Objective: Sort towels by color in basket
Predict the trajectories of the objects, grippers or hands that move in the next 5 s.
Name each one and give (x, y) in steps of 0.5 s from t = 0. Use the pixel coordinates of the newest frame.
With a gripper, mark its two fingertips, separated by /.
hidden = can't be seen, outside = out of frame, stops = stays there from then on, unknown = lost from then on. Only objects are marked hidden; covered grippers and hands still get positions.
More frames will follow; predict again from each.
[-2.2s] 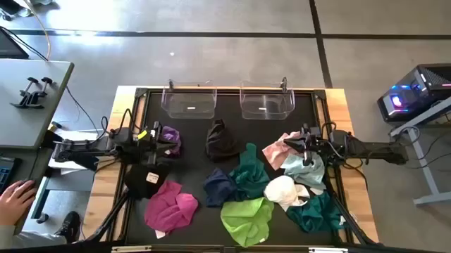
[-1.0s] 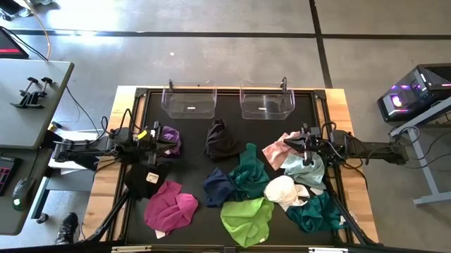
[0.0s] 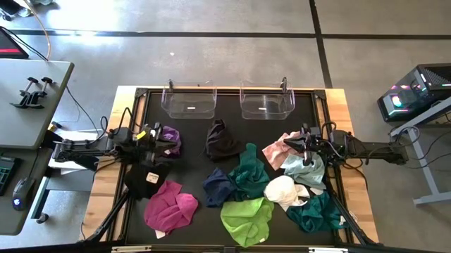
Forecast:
black towel: (222, 142) (222, 142) (222, 142) (222, 142) (223, 142) (224, 145) (208, 117) (193, 96) (190, 99) (190, 102) (190, 103)
left gripper: (178, 143)/(178, 145) (174, 149)/(172, 156) (195, 150)/(194, 166) (223, 140)/(223, 160) (230, 136)/(227, 155) (227, 145)/(226, 152) (209, 118)/(209, 122) (194, 97)/(195, 101) (194, 100)/(193, 103) (197, 102)/(194, 108) (198, 102)/(194, 111)

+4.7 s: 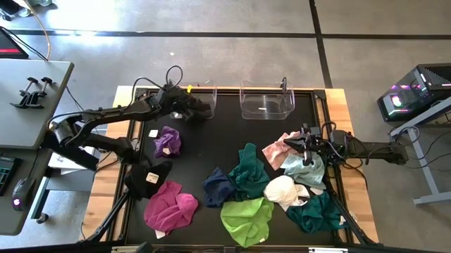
left gripper: (199, 103)/(195, 111) (198, 102)/(193, 112) (198, 102)/(191, 113) (199, 104)/(192, 116) (199, 108)/(197, 122) (200, 119)/(201, 134) (203, 146)/(202, 161) (208, 161)/(205, 170) stops
right gripper: (283, 140)/(283, 142) (283, 140)/(283, 142) (283, 140)/(283, 142) (283, 140)/(283, 142) (283, 140)/(283, 142) (283, 140)/(283, 142) (283, 139)/(283, 141) (283, 138)/(283, 141) (279, 144)/(279, 146) (275, 132)/(272, 137) (295, 135)/(286, 146)

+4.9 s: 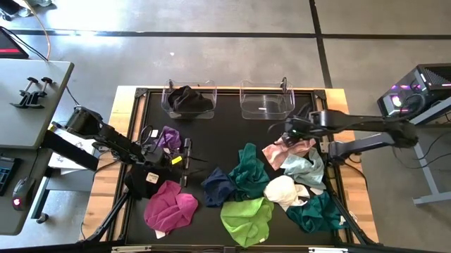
light pink towel: (286, 148) (286, 149) (283, 148) (268, 134) (267, 123) (265, 111) (264, 107) stops
right gripper: (296, 134)/(285, 145) (293, 141)/(286, 148) (288, 144)/(284, 147) (274, 132)/(271, 134) (270, 122)/(267, 123) (265, 111)/(262, 113) (264, 107)/(259, 109) (266, 106)/(257, 110) (263, 135)/(257, 143) (271, 170)/(269, 183) (276, 180)/(275, 196)

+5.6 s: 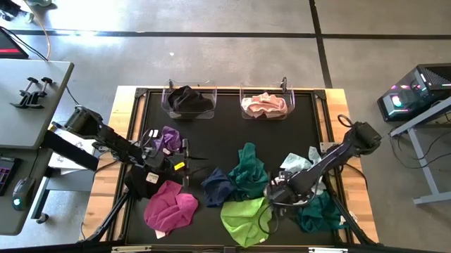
white towel: (285, 192) (276, 182) (261, 127) (270, 97) (268, 96) (264, 97) (265, 99) (267, 100) (264, 100) (261, 99) (260, 100)
right gripper: (273, 181)/(274, 196) (269, 180)/(269, 184) (264, 138)/(261, 140) (272, 106)/(269, 108) (275, 102)/(270, 104) (269, 96)/(262, 100) (264, 94)/(257, 100) (263, 105)/(258, 110) (266, 129)/(263, 131) (262, 125)/(258, 127) (259, 126)/(256, 128)

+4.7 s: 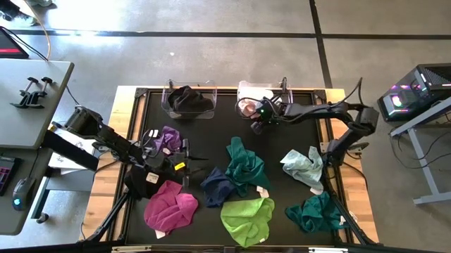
dark teal towel: (246, 168) (246, 168) (246, 168) (245, 168) (245, 167) (236, 163) (226, 159) (219, 153) (219, 158) (221, 160) (209, 133)
left gripper: (209, 159)/(209, 167) (209, 159)/(209, 167) (206, 164)/(206, 173) (212, 162)/(211, 171) (218, 160)/(217, 169) (221, 163)/(219, 176) (223, 163)/(222, 179) (223, 155)/(227, 171) (223, 158)/(226, 166) (223, 161)/(223, 164) (210, 133)/(210, 136)
right gripper: (260, 123)/(256, 125) (259, 127)/(255, 130) (262, 141)/(254, 152) (253, 152)/(246, 164) (243, 162)/(238, 176) (234, 161)/(231, 169) (225, 160)/(224, 163) (219, 158)/(218, 162) (222, 161)/(222, 168) (225, 159)/(225, 170) (235, 162)/(234, 171)

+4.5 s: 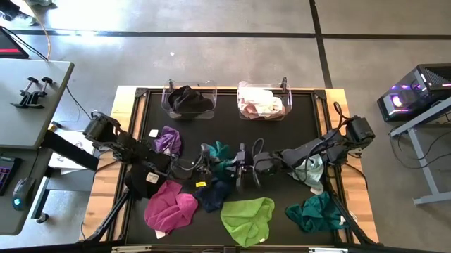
dark teal towel: (221, 160) (209, 133) (198, 105) (194, 100) (192, 99) (191, 98) (190, 98) stops
left gripper: (223, 161)/(223, 164) (210, 133)/(210, 136) (196, 104)/(196, 108) (194, 99)/(194, 102) (195, 99)/(193, 102) (194, 98)/(192, 101) (193, 98)/(190, 100) (185, 95)/(179, 100) (180, 99)/(175, 106) stops
right gripper: (225, 159)/(225, 170) (235, 162)/(234, 171) (245, 165)/(243, 173) stops

